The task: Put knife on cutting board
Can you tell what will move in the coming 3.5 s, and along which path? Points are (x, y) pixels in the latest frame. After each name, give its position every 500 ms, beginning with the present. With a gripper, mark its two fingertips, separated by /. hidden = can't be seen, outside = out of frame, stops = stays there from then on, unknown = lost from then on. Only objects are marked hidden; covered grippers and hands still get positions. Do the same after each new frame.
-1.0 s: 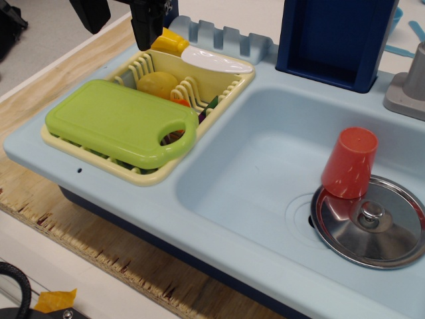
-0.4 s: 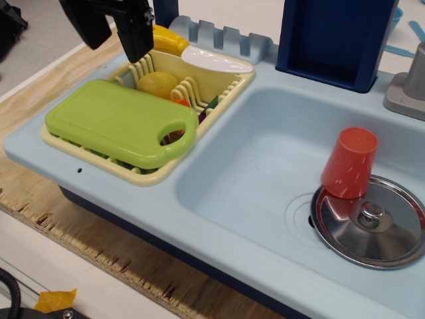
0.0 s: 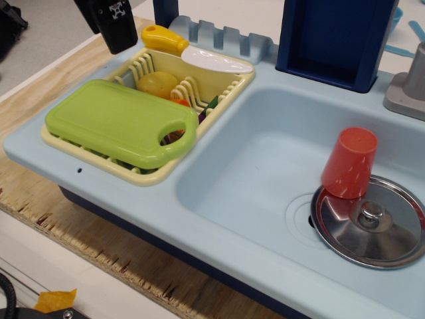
toy knife with yellow handle: (194, 53) (194, 53) (194, 53) (194, 53) (198, 53) (207, 42) (204, 33) (162, 49)
black robot gripper: (124, 49)/(104, 31) (142, 47)/(132, 25) (153, 53)/(142, 28) (159, 51)/(148, 27) (168, 62)/(159, 41) (165, 56)/(161, 40) (155, 49)/(152, 33) (113, 67)/(112, 50)

